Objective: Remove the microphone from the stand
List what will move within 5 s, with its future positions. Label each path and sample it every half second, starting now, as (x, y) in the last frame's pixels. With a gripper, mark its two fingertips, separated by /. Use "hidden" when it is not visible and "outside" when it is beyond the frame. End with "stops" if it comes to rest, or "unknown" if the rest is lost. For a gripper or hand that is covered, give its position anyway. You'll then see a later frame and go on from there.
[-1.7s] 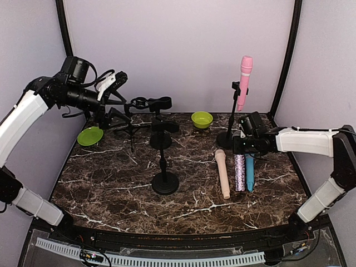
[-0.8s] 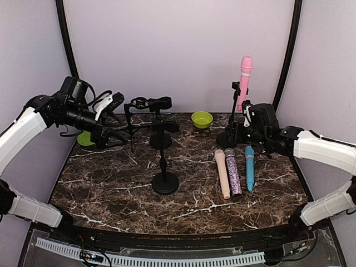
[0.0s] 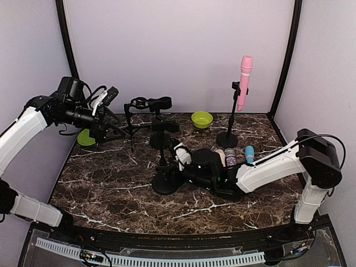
black round-base microphone stand: (164, 161) (163, 160) (155, 155) (145, 148) (135, 141) (131, 138) (127, 133) (127, 129) (128, 126) (128, 126) (125, 118)
robot's left gripper: (120, 122)/(125, 135) (119, 121)/(123, 135) (122, 129)/(125, 141) (123, 142)/(123, 153) (128, 157)/(127, 164) (129, 158)/(128, 161) (130, 158)/(129, 159) (130, 152)/(129, 154) (130, 148)/(129, 150) (130, 149)/(129, 151) (128, 145)/(125, 146)
robot's right gripper: (156, 169)/(169, 160) (158, 164)/(163, 161) (153, 161)/(156, 159) (139, 146)/(143, 144) (126, 140)/(129, 139) (125, 144)/(128, 142) (121, 139)/(124, 138) (119, 131)/(130, 131) (117, 126)/(124, 127) (118, 130)/(123, 130) (114, 123)/(115, 122)

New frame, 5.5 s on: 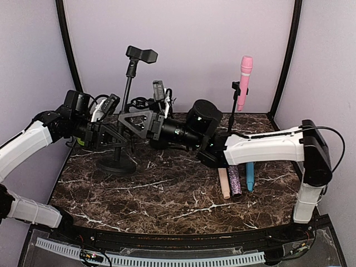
black round-base microphone stand: (124, 115) (126, 112) (125, 112) (125, 113) (121, 112) (123, 111) (125, 111) (127, 116) (129, 120) (129, 120) (127, 117)
robot's left gripper: (128, 142)/(126, 143) (131, 138)/(130, 140) (130, 137)/(129, 139) (129, 140)/(128, 141) (124, 141)/(121, 142) (129, 137)/(127, 138) (129, 136)/(128, 138) (129, 135)/(128, 137) (130, 139)/(129, 141) (128, 139)/(126, 140) (124, 136)/(121, 137)
robot's right gripper: (119, 119)/(123, 119) (115, 122)/(128, 121) (115, 118)/(121, 118) (112, 121)/(116, 120) (109, 121)/(108, 120) (108, 125)/(122, 123) (112, 118)/(125, 116) (117, 118)/(123, 117) (119, 122)/(123, 122) (119, 121)/(121, 120) (116, 117)/(114, 116)

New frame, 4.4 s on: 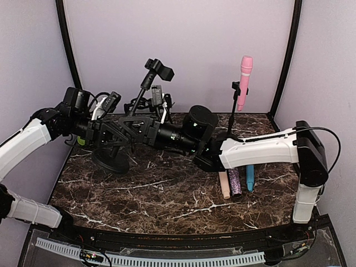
black round-base microphone stand: (129, 121) (127, 117) (126, 113) (127, 109) (125, 112) (126, 118) (147, 126) (184, 128) (184, 122) stops
robot's left gripper: (129, 140)/(127, 141) (125, 138)/(121, 138) (128, 131)/(127, 133) (129, 123)/(129, 125) (129, 119)/(129, 121) (129, 123)/(129, 125) (121, 115)/(124, 127) (105, 123)/(113, 133) (102, 127)/(110, 137) (102, 129)/(111, 138) (101, 127)/(110, 135)
robot's right gripper: (119, 122)/(121, 121) (115, 118)/(114, 118) (125, 92)/(138, 97) (121, 106)/(134, 107) (118, 101)/(127, 102) (120, 105)/(125, 105) (148, 120)/(153, 118) (180, 121)/(184, 120) (181, 114)/(185, 113) (179, 117)/(186, 115) (183, 114)/(202, 112)

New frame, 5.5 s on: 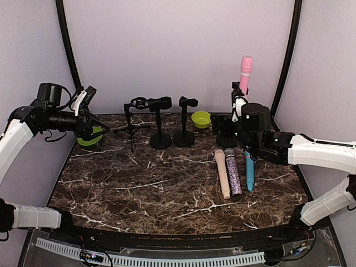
black round-base microphone stand: (231, 118) (231, 118) (231, 118) (231, 118) (232, 118) (232, 117) (231, 109) (215, 110) (182, 141) (155, 167) (155, 170)
pink microphone: (244, 82) (244, 82) (244, 82) (243, 81) (244, 82) (244, 78) (240, 66) (228, 63) (191, 90) (160, 114) (161, 120)
robot's left gripper: (99, 120)/(109, 129) (101, 122)/(108, 133) (103, 123)/(110, 133) (103, 123)/(111, 133) (103, 123)/(110, 133) (103, 123)/(110, 134) (103, 126)/(110, 136) (103, 132)/(110, 142) (105, 136)/(108, 146) (107, 137)/(105, 152) (128, 128)/(121, 144)
robot's right gripper: (212, 116)/(233, 116) (240, 85)/(260, 86) (238, 85)/(253, 85) (237, 87)/(247, 87) (237, 81)/(249, 80) (237, 73)/(243, 72) (233, 54)/(240, 53) (216, 50)/(224, 49) (170, 80)/(177, 76) (146, 109)/(150, 104) (146, 115)/(152, 107)

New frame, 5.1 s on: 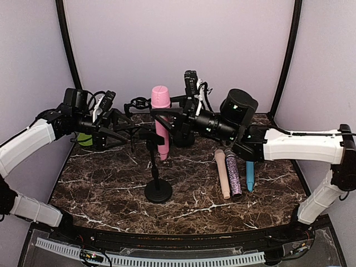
pink microphone: (162, 121) (162, 121) (161, 122) (160, 122) (175, 113) (216, 91) (236, 124) (256, 157) (261, 170) stops
blue microphone: (250, 168) (250, 168) (250, 168) (250, 168) (250, 168) (250, 168) (250, 168) (250, 168) (250, 168) (246, 167) (243, 167)
robot's left gripper: (134, 125)/(126, 141) (150, 126)/(142, 144) (151, 130)/(146, 141) (150, 130)/(146, 140) (150, 130)/(146, 139) (150, 122)/(144, 146) (142, 116)/(140, 135) (126, 125)/(127, 140) (122, 131)/(125, 144) stops
robot's right gripper: (151, 112)/(157, 104) (154, 116)/(160, 107) (153, 115)/(158, 108) (151, 119)/(156, 111) (161, 97)/(167, 89) (213, 78)/(222, 78) (254, 128)/(262, 129) (261, 148)/(269, 149) (257, 156)/(265, 157) (253, 156)/(264, 158) (244, 131)/(257, 134)

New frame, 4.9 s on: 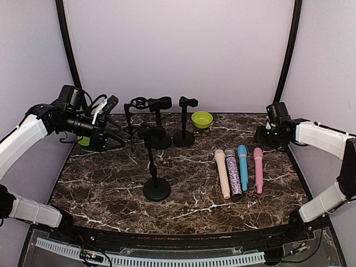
black round-base microphone stand: (154, 167) (154, 167) (154, 167) (153, 167) (152, 166) (142, 142) (132, 132) (130, 131) (130, 130) (129, 127) (125, 120)
robot's left gripper: (122, 130)/(125, 144) (121, 131)/(124, 143) (120, 132)/(124, 144) (119, 131)/(123, 143) (118, 135)/(121, 146) (120, 150)/(119, 164) (127, 154)/(126, 160) (127, 156)/(126, 158) (128, 153)/(127, 155) (127, 153)/(127, 155) (125, 146)/(123, 148)
robot's right gripper: (254, 138)/(265, 142) (192, 146)/(204, 137) (154, 170)/(164, 158) (147, 175)/(153, 166) (145, 168)/(148, 164) (132, 143)/(135, 140) (120, 135)/(124, 133) (117, 133)/(123, 130) (122, 139)/(131, 137) (122, 135)/(127, 135) (119, 126)/(121, 126)

